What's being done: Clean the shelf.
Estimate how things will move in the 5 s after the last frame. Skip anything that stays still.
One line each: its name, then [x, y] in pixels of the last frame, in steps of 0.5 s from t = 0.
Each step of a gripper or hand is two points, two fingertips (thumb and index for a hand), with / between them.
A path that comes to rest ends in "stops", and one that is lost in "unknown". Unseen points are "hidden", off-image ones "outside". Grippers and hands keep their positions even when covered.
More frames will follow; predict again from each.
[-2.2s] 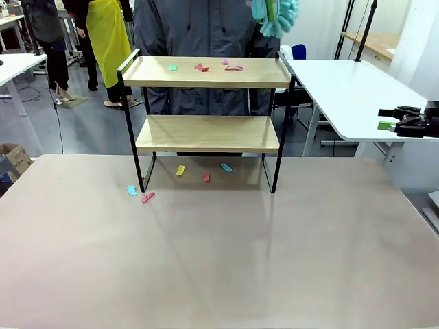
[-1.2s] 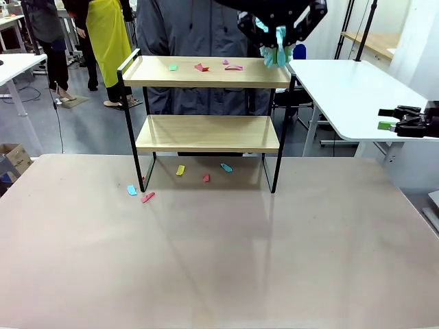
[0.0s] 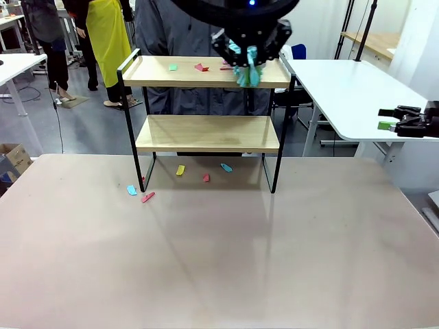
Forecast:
teal microfiber duster: [247, 62] [188, 62] [147, 58] [133, 52] [162, 31] [197, 49] [183, 112] [150, 173] [132, 199] [130, 204] [130, 204]
green paper scrap: [173, 67] [158, 67] [115, 125] [117, 169] [129, 183] [129, 183] [129, 183] [129, 183] hidden hidden hidden
folded red paper scrap: [201, 68] [163, 69] [109, 116] [84, 151] [82, 162] stops
small purple paper scrap: [225, 62] hidden hidden [151, 171] [151, 171] [151, 171] hidden hidden [151, 171] stops
pink paper scrap: [228, 68] [169, 67] [139, 123] [138, 162] [145, 173] [145, 173] hidden hidden [145, 173] stops
robot's left gripper: [259, 78]/[252, 79] [193, 81]/[187, 81] [123, 78]/[117, 77] [131, 59]/[124, 58] [151, 46]/[144, 46] [152, 60]/[148, 60] [122, 106]/[120, 104] [77, 166]/[77, 162] [59, 184]/[59, 181] stops

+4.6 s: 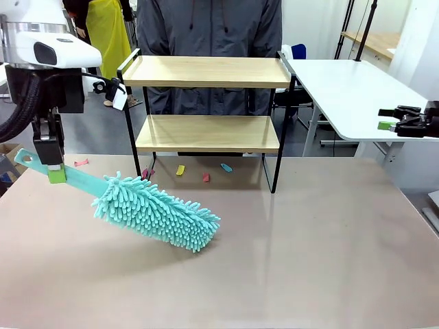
teal microfiber duster: [130, 204] [130, 204] [130, 204] [130, 204] [130, 204] [150, 205] [195, 197] [218, 187] [228, 182] [235, 178] [241, 178]
human hand: outside outside [221, 150]/[226, 158] [223, 151]/[227, 161] [224, 151]/[227, 162] [224, 151]/[228, 163] [224, 151]/[228, 163] [225, 130]/[229, 142] outside outside outside
robot's left gripper: [61, 183]/[62, 179] [61, 183]/[62, 179] [61, 183]/[62, 179] [61, 183]/[62, 179] [61, 183]/[62, 179] [78, 189]/[78, 186] [150, 204]/[147, 202] [194, 202]/[189, 200] [195, 201]/[190, 200] [222, 201]/[217, 200] [234, 204]/[229, 203]

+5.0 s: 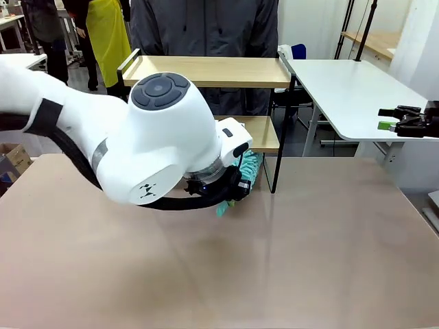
teal microfiber duster: [241, 178] [246, 181] [249, 184] [237, 184] [187, 184] [156, 175] [163, 175] [172, 178] [191, 178] [176, 179] [138, 177]
red paper strip: hidden hidden [147, 197] [147, 197] hidden hidden hidden hidden hidden [138, 198] hidden
robot's left gripper: [234, 204]/[229, 203] [244, 208]/[239, 207] [244, 217]/[239, 216] [231, 216]/[227, 216] [180, 215]/[175, 214] [140, 203]/[135, 202] [152, 201]/[147, 201] [161, 201]/[156, 200] [160, 200]/[157, 198] [129, 197]/[126, 195] [62, 182]/[61, 180]

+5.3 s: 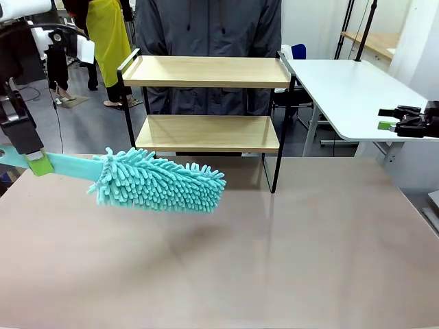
teal microfiber duster: [122, 176] [120, 178] [119, 178] [121, 176] [180, 169] [212, 167] [225, 168] stops
robot's left gripper: [46, 173]/[45, 170] [44, 174]/[43, 171] [44, 175]/[43, 172] [48, 174]/[47, 171] [106, 173]/[105, 170] [145, 177]/[145, 174] [151, 179]/[151, 175] stops
robot's right gripper: [380, 114]/[380, 125] [380, 114]/[380, 125] [380, 114]/[380, 125] [379, 111]/[381, 122] [367, 92]/[383, 99] [350, 96]/[375, 102] [344, 106]/[369, 110] [342, 129]/[364, 140] [322, 156]/[336, 170] [312, 157]/[322, 172] [296, 157]/[308, 172]

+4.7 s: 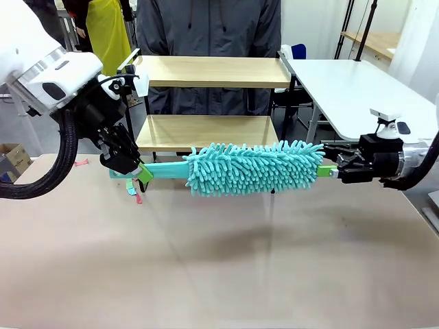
teal microfiber duster: [226, 169] [226, 169] [224, 169] [224, 169] [224, 167] [224, 167] [224, 167] [225, 167] [227, 162] [283, 69] [344, 26]
robot's left gripper: [151, 179]/[151, 175] [151, 178]/[151, 175] [150, 178]/[150, 175] [150, 178]/[150, 175] [149, 178]/[149, 174] [145, 183]/[146, 163] [133, 157]/[135, 136] [72, 122]/[84, 102] [65, 126]/[77, 106] stops
robot's right gripper: [307, 156]/[317, 171] [289, 159]/[301, 175] [276, 164]/[284, 175] [275, 165]/[281, 173] [276, 167]/[278, 170] [277, 169]/[278, 171] [277, 169]/[279, 172] [277, 169]/[279, 172] [280, 162]/[282, 164] [330, 92]/[331, 94] [390, 47]/[389, 48]

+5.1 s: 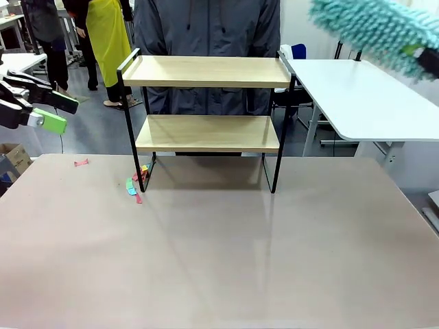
teal microfiber duster: [357, 17] [368, 61] [379, 104] [379, 120] [378, 121] [378, 121] [378, 120] [377, 120] [376, 118] [376, 116] [378, 114]
human hand: outside outside outside outside outside [335, 114]/[322, 134] [337, 106]/[326, 123] [340, 95]/[331, 109] [338, 94]/[329, 108] [339, 92]/[330, 106] [342, 90]/[332, 104]
robot's right gripper: [404, 43]/[403, 44] outside/[438, 61] [407, 119]/[403, 118] [399, 134]/[395, 133] [399, 133]/[396, 132] [399, 133]/[395, 132] [399, 133]/[395, 132] [408, 136]/[391, 132] [414, 121]/[398, 117] outside outside

